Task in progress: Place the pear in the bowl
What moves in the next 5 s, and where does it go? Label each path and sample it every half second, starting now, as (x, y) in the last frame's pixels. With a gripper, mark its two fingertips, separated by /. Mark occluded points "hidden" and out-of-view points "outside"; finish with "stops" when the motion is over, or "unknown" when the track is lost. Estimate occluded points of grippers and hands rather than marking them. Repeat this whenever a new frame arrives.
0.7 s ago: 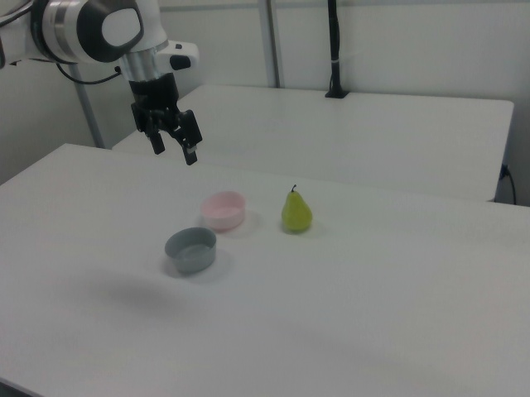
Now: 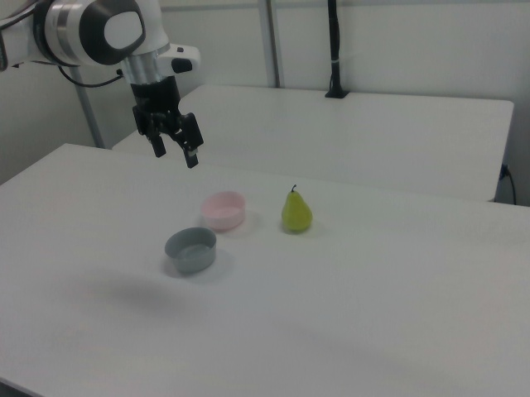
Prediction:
green pear: (296, 213) (296, 213) (296, 213) (296, 213) (296, 213) (286, 204) (274, 194) (261, 188) (247, 191) (233, 194) (222, 197)
gripper: (194, 164)/(165, 155) (228, 177)/(196, 171) (271, 199)/(240, 193) (303, 204)/(273, 197) (313, 213)/(284, 206) (312, 215)/(289, 209) (310, 189)/(286, 183) (264, 191)/(240, 185) (236, 193)/(213, 186) (238, 199)/(215, 192) (235, 200)/(212, 194)

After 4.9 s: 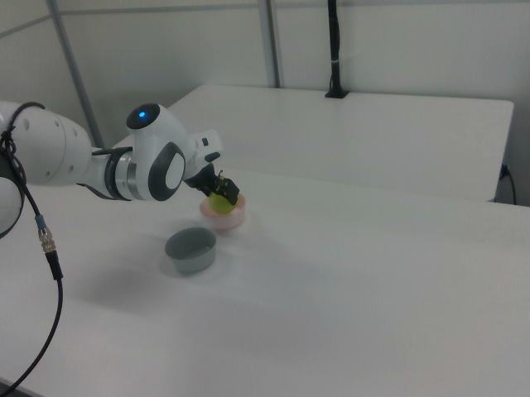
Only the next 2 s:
gripper: (235, 200)/(212, 194) (236, 199)/(209, 191) (237, 189)/(209, 180) (223, 174)/(194, 166) (198, 177)/(167, 172)

